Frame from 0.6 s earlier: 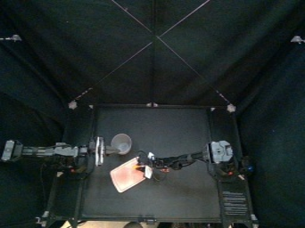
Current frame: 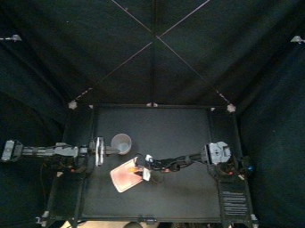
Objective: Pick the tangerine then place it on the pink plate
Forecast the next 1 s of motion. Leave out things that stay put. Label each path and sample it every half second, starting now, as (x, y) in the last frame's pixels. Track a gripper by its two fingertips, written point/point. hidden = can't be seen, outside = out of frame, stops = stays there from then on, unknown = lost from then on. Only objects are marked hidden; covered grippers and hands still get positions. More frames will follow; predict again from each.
right gripper: (133, 173)/(135, 166) (151, 159)/(152, 151) (163, 152)/(164, 144)

